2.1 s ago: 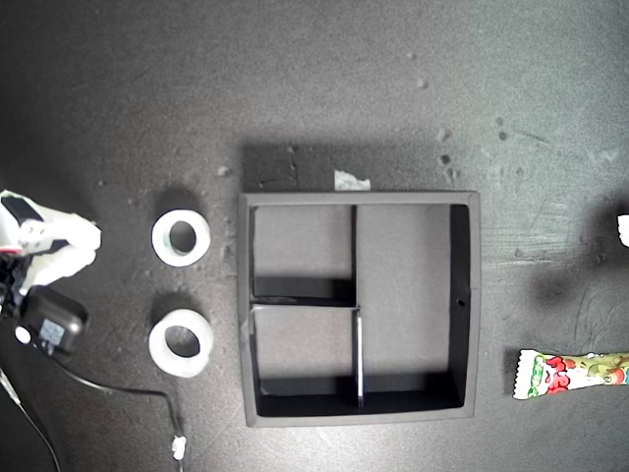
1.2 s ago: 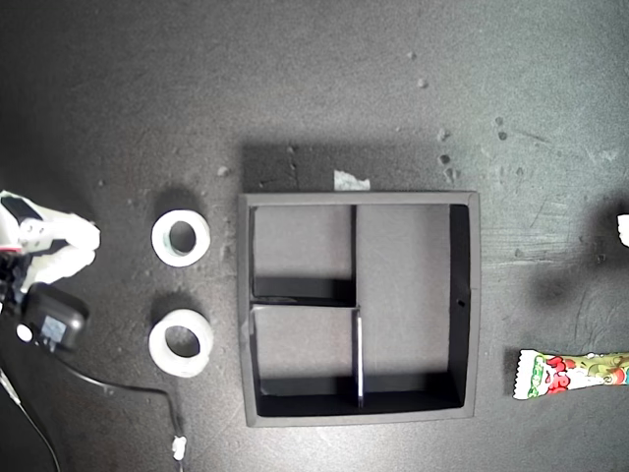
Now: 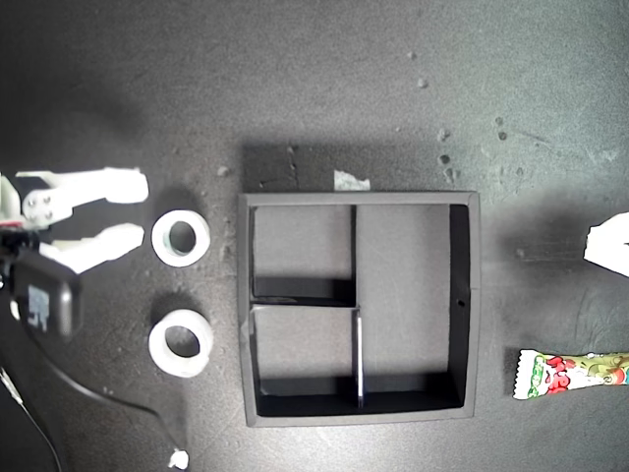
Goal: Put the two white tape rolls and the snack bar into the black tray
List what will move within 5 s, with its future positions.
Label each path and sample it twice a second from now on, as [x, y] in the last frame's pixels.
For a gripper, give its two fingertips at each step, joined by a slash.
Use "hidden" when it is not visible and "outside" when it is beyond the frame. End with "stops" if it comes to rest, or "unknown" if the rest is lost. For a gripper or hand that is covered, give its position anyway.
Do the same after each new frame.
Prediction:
white tape roll: [181, 238] [181, 238] [181, 238] [175, 243] [168, 248] [220, 292] [304, 340] [323, 362] [310, 376] stops
green wrapped snack bar: [596, 371] [596, 371] [596, 371] [596, 371] [596, 371] [596, 371] [596, 371] [596, 371] [596, 371] [589, 358] [581, 342]
left gripper: [146, 189]/[142, 233] [165, 197]/[154, 247] [183, 257]/[161, 264] [178, 253]/[158, 264] [173, 250]/[155, 264] [225, 293]/[203, 306] [308, 343]/[287, 351] [335, 356]/[319, 370] [336, 355]/[323, 382] [274, 360]/[260, 381] [195, 366]/[180, 377]
right gripper: [585, 254]/[589, 235] [588, 210]/[593, 195] [592, 224]/[598, 206] [593, 208]/[599, 190] [594, 191]/[600, 174] [612, 235]/[618, 219] [608, 358]/[605, 338] [599, 410]/[587, 374] [599, 403]/[582, 348] [581, 383]/[574, 334] [559, 360]/[565, 324]

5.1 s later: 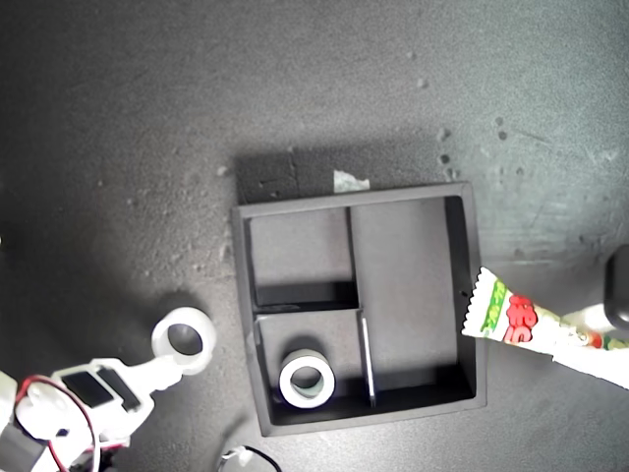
white tape roll: [184, 340] [191, 336] [193, 332] [178, 320] [225, 273] [286, 247] [302, 256] [302, 268] stops
green wrapped snack bar: [580, 338] [580, 334] [587, 322] [597, 286] [598, 237] [569, 220] [507, 246] [435, 282] [425, 284] [417, 285] [417, 285]
left gripper: [180, 367]/[164, 377] [196, 346]/[175, 362] [201, 326]/[180, 352] [184, 315]/[168, 341] [233, 272]/[211, 294] [295, 245]/[271, 268] [286, 227]/[266, 248] [244, 198]/[227, 213] [171, 228]/[160, 245] [111, 250]/[106, 269] [104, 243]/[99, 261]
right gripper: [554, 355]/[563, 322] [554, 349]/[563, 317] [561, 337]/[570, 305] [571, 301]/[583, 273] [573, 249]/[583, 219] [542, 235]/[551, 224] [478, 271]/[490, 271] [406, 320]/[419, 316] [524, 296]/[529, 283] [620, 270]/[618, 252] [622, 240]/[620, 222]

